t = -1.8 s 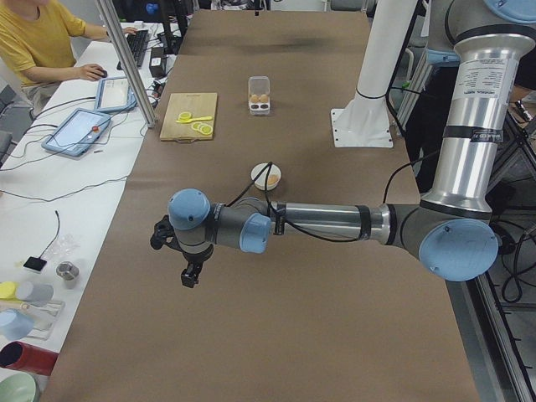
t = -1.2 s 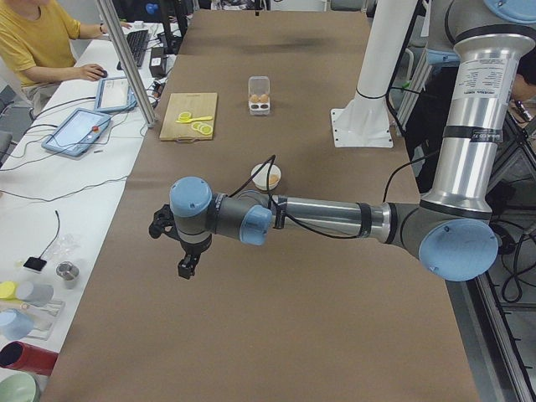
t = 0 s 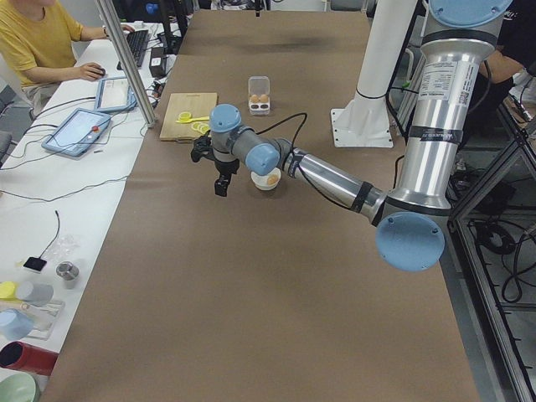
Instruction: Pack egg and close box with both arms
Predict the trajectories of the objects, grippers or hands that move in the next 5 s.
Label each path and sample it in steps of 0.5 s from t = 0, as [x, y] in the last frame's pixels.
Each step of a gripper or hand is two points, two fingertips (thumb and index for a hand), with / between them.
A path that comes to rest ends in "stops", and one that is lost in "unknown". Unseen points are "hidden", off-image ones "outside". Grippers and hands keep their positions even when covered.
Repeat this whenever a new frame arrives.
hand of person in yellow on the right: [126, 32]/[134, 30] [126, 32]/[134, 31] [126, 33]/[133, 31] [126, 33]/[133, 31] [126, 33]/[133, 31] [125, 33]/[132, 31] [118, 32]/[126, 29] [112, 31]/[119, 28] [106, 30]/[114, 27] [113, 32]/[121, 29] [120, 33]/[128, 31]
robot's left gripper: [224, 195]/[234, 175] [231, 187]/[240, 168] [243, 180]/[250, 162] [254, 178]/[262, 161] [259, 177]/[266, 163] [262, 178]/[268, 165] [263, 180]/[269, 168] [265, 182]/[272, 169] [267, 185]/[273, 172] stops

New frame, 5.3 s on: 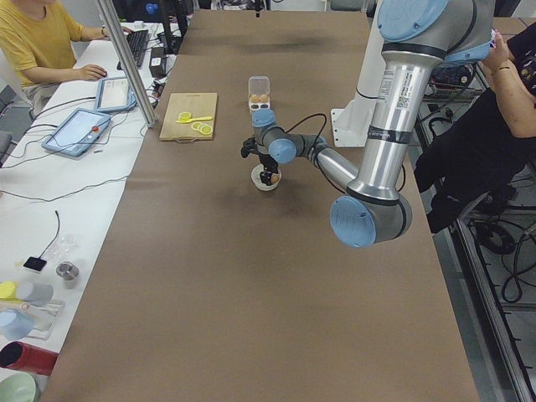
brown egg: [272, 179] [272, 179] [273, 179] [272, 176] [267, 165] [264, 158] hidden hidden hidden hidden [244, 95]
robot's left gripper: [269, 186]/[275, 174] [269, 187]/[275, 176] [269, 187]/[275, 177] [270, 186]/[275, 176] [266, 177]/[272, 166] [253, 154]/[260, 144] [240, 131]/[245, 120] [234, 119]/[238, 106] [236, 108]/[239, 96] [240, 104]/[243, 92] [242, 101]/[246, 89]

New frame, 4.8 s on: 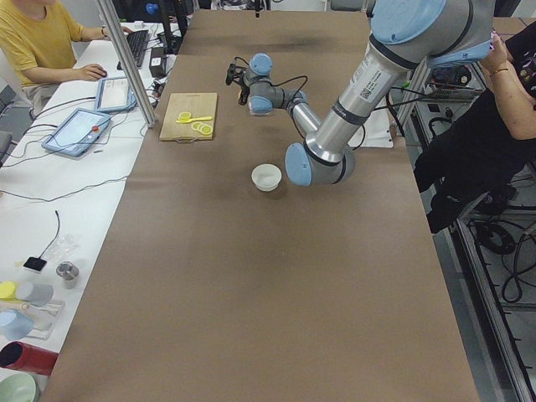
brown egg: [242, 97] [246, 93] [248, 94] [251, 96] [253, 99] [254, 101] [254, 102] hidden hidden hidden hidden
robot's left gripper: [241, 102]/[244, 90] [244, 100]/[247, 88] [246, 101]/[249, 89] [249, 103]/[252, 92] [252, 105]/[255, 94] [254, 105]/[258, 94] [253, 106]/[258, 91] [251, 105]/[256, 89] [241, 113]/[246, 96] [223, 122]/[228, 102] [215, 152]/[223, 133]
robot's right gripper: [257, 16]/[257, 9] [257, 16]/[257, 9] [257, 15]/[257, 9] [257, 15]/[257, 9] [258, 16]/[258, 9] [258, 16]/[258, 9] [258, 16]/[258, 9] [258, 15]/[257, 9] [255, 14]/[253, 7] [249, 15]/[248, 8] [252, 30]/[248, 24]

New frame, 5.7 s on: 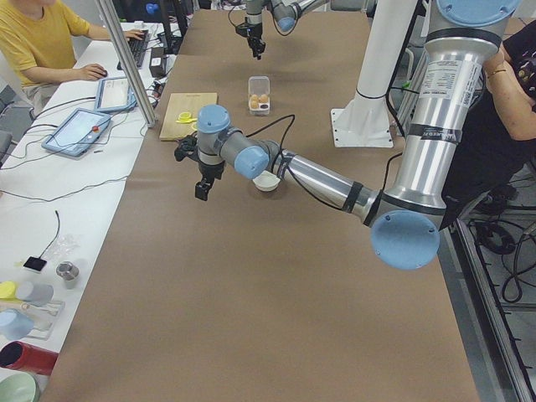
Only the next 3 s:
hand of person in yellow on the left: [98, 68]/[106, 74] [98, 68]/[106, 74] [91, 65]/[99, 71] [14, 39]/[26, 39] outside outside [82, 59]/[91, 63]
robot's left gripper: [204, 200]/[218, 180] [208, 219]/[222, 199] [209, 223]/[223, 202] [211, 224]/[225, 203] [211, 225]/[225, 204] [212, 230]/[225, 208] [214, 252]/[225, 227]
robot's right gripper: [258, 59]/[255, 57] [259, 71]/[257, 70] [263, 79]/[261, 78] [266, 85]/[263, 84] [267, 84]/[259, 81] [254, 63]/[244, 56] [242, 39]/[236, 31]

